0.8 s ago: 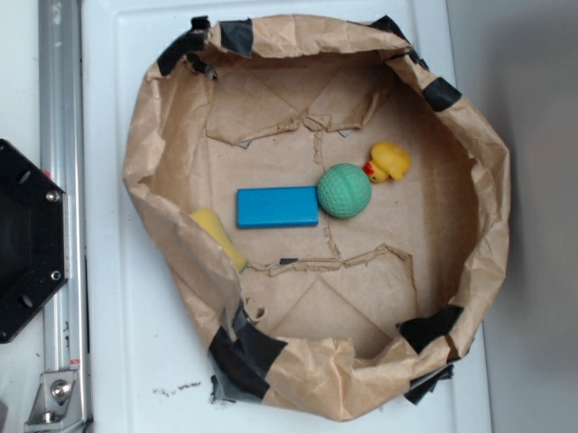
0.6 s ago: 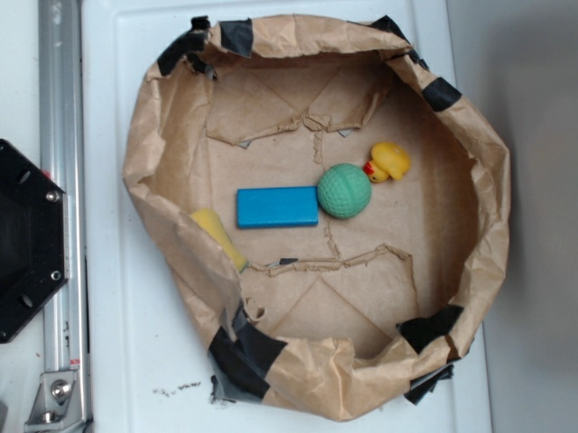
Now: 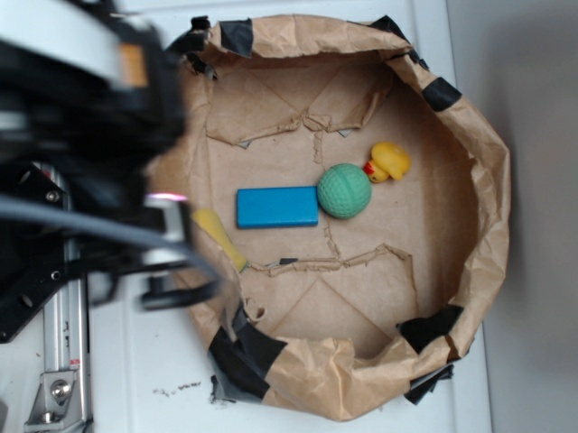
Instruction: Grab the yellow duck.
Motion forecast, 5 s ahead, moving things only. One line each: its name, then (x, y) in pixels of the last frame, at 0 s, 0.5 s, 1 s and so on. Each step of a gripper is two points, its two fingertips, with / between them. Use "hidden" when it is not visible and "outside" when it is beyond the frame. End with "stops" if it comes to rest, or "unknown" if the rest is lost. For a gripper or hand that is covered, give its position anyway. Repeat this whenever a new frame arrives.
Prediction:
yellow rubber duck: (387, 161) (387, 161) hidden hidden hidden hidden (387, 161) (382, 157) (358, 151) (341, 157) (329, 164)
green dimpled ball: (344, 190) (344, 190) (344, 190) (344, 190) (344, 190) (344, 190) (345, 190) (351, 190) (361, 196) (339, 206) (322, 213)
blue rectangular block: (277, 207) (277, 207) (277, 207) (277, 207) (277, 207) (277, 207) (278, 207) (279, 207) (275, 202) (269, 202) (261, 195)
black robot gripper: (149, 131)/(149, 185) (290, 139)/(282, 189) (361, 136)/(349, 184) (393, 137)/(378, 184) (396, 140)/(385, 186) (398, 140)/(391, 186) (403, 139)/(393, 185) (408, 128)/(403, 175) (406, 122)/(405, 169) (379, 127)/(370, 172) (359, 135)/(350, 181)

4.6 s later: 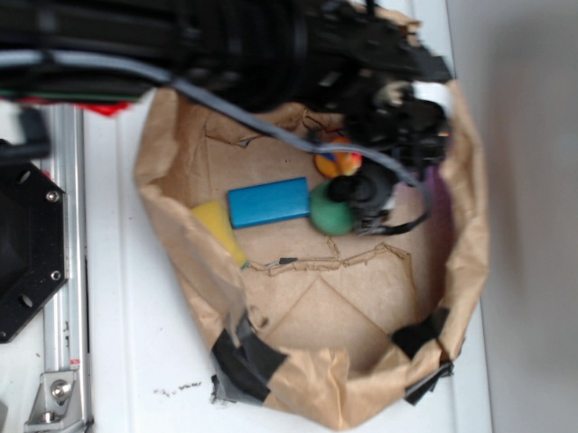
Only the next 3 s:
yellow rubber duck: (338, 158) (326, 165) (315, 173) (303, 180) (300, 189) (300, 198) (299, 207)
green dimpled ball: (335, 208) (318, 214) (302, 220) (285, 225) (278, 235) (274, 245) (269, 255)
blue rectangular block: (268, 202) (259, 193) (251, 185) (242, 176) (239, 175) stops
yellow sponge: (215, 235) (218, 230) (221, 224) (224, 218) (221, 220) (216, 223) (210, 227)
black robot gripper: (374, 128)/(363, 173) (356, 137)/(347, 183) (338, 146)/(330, 192) (320, 155)/(314, 201) (316, 163)/(307, 208) (316, 171)/(303, 215) (316, 179)/(298, 222)

